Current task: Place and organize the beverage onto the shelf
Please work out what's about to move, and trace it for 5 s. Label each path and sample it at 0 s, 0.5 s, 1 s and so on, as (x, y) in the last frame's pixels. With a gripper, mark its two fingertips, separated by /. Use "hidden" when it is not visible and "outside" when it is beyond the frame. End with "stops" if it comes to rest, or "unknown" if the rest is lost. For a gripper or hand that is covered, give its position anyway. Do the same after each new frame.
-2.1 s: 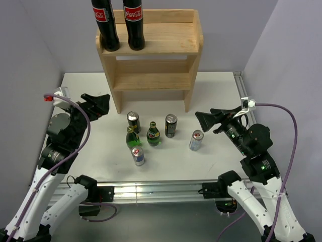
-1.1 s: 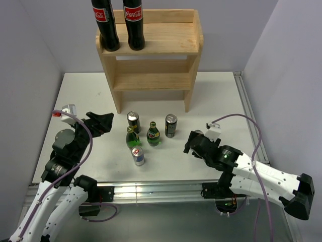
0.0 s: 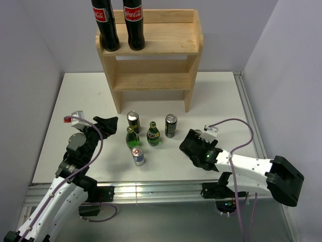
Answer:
light blue and silver can: (196, 140) (195, 139) (193, 137) (190, 133) (190, 86) (190, 42) (184, 31) (187, 32) (185, 33) (182, 34) (182, 33)
robot's right gripper: (187, 138)/(203, 145) (187, 134)/(201, 140) (190, 135)/(199, 140) (185, 132)/(195, 136) (172, 95)/(186, 97) (184, 27)/(201, 31) (178, 27)/(193, 29) (181, 36)/(195, 38) (177, 35)/(198, 39) stops

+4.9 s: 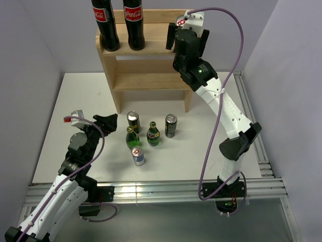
light blue and silver can: (182, 33) (182, 32) (184, 30) (187, 29) (192, 27) stops
black and yellow can: (171, 126) (171, 126) (171, 126) (171, 126) (171, 126) (171, 126) (171, 126) (171, 126) (171, 125) (171, 124) (176, 106)
robot's left gripper: (103, 119)/(116, 114) (103, 120)/(116, 114) (104, 119)/(116, 114) (104, 119)/(117, 114) (104, 121)/(117, 115) (104, 121)/(117, 115) (105, 121)/(118, 116) (108, 122)/(121, 118) stops
robot's right gripper: (176, 36)/(198, 40) (177, 34)/(198, 39) (177, 33)/(198, 38) (181, 31)/(201, 37) (181, 30)/(202, 36) (185, 34)/(207, 41) (203, 61)/(224, 71) (169, 136)/(186, 136) (164, 130)/(179, 131) (165, 124)/(176, 126) (166, 112)/(178, 113)

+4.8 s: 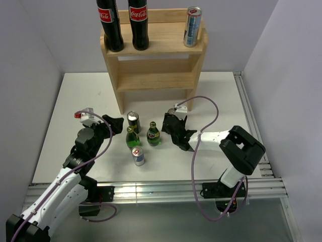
black and yellow can: (172, 120) (183, 83) (188, 67) (189, 69) stops
robot's right gripper: (165, 122)/(176, 123) (171, 76)/(184, 79) (183, 70)/(195, 73) (181, 75)/(193, 78) (180, 72)/(192, 76) (177, 70)/(194, 76) (180, 72)/(198, 78) (167, 104)/(186, 106) (150, 141)/(166, 138) (146, 135)/(162, 133) (147, 132)/(160, 130)

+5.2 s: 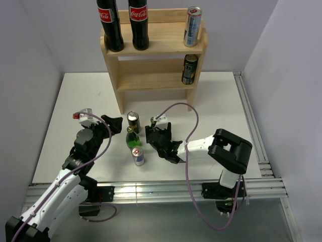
green glass bottle: (154, 131) (143, 92) (135, 83) (129, 77) (126, 75) stops
robot's right gripper: (149, 130)/(162, 128) (134, 88)/(150, 86) (125, 78)/(141, 76) (122, 78)/(138, 76) (119, 76)/(134, 75) (120, 74)/(135, 73) (118, 73)/(136, 72) (119, 73)/(137, 72) (117, 78)/(137, 77) (132, 116)/(153, 113) (131, 171)/(147, 160)

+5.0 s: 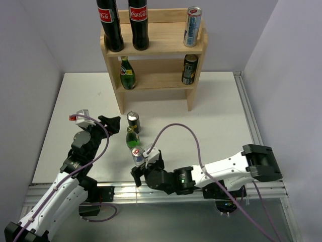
dark blue and silver can: (138, 156) (139, 153) (141, 150) (143, 143) (171, 80) (175, 45) (177, 38) (177, 37) (176, 36) (174, 33) (172, 31)
robot's right gripper: (131, 171)/(147, 160) (129, 167)/(144, 157) (132, 157)/(140, 153) (136, 143)/(147, 138) (162, 62)/(177, 63) (163, 41)/(177, 41) (168, 37)/(182, 38) (168, 40)/(181, 41) (165, 39)/(182, 41) (164, 39)/(181, 41) (164, 39)/(178, 41)

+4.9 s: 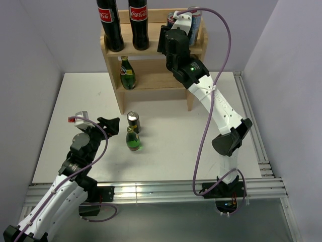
green glass bottle: (133, 140) (133, 140) (133, 140) (133, 140) (133, 140) (133, 140) (133, 140) (133, 140) (135, 137) (135, 137) (141, 129)
black and yellow can: (134, 123) (134, 123) (134, 123) (134, 123) (134, 123) (134, 123) (134, 123) (134, 123) (134, 123) (134, 123) (131, 116)
robot's left gripper: (104, 122)/(118, 118) (104, 122)/(118, 118) (104, 122)/(118, 118) (104, 122)/(118, 118) (104, 123)/(118, 118) (113, 124)/(126, 123) (125, 132)/(138, 134) (127, 141)/(142, 140) (130, 142)/(143, 139) (130, 142)/(141, 140) (131, 144)/(143, 143)
robot's right gripper: (164, 39)/(178, 41) (163, 36)/(177, 38) (157, 34)/(178, 38) (161, 38)/(182, 42) (162, 56)/(183, 59) (172, 92)/(192, 94) (182, 106)/(201, 110) (189, 111)/(207, 115) (191, 116)/(209, 120) stops

